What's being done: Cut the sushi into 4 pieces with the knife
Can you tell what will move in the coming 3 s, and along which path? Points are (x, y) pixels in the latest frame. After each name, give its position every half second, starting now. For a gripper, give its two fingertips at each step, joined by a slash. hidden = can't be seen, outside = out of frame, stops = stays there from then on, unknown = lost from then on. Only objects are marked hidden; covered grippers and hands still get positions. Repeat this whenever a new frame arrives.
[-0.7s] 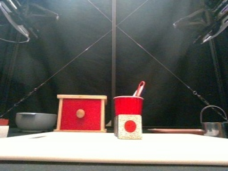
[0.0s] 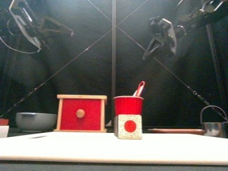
left gripper: (48, 49)/(73, 34) (49, 51)/(74, 37) (48, 53)/(74, 40) (48, 54)/(73, 42) (47, 56)/(73, 44) (47, 57)/(72, 45) (47, 57)/(72, 46)
right gripper: (158, 59)/(144, 59) (141, 73)/(142, 75) (135, 79)/(142, 82) (135, 80)/(141, 86) (134, 80)/(141, 87) (133, 78)/(139, 85) (133, 77)/(138, 82)

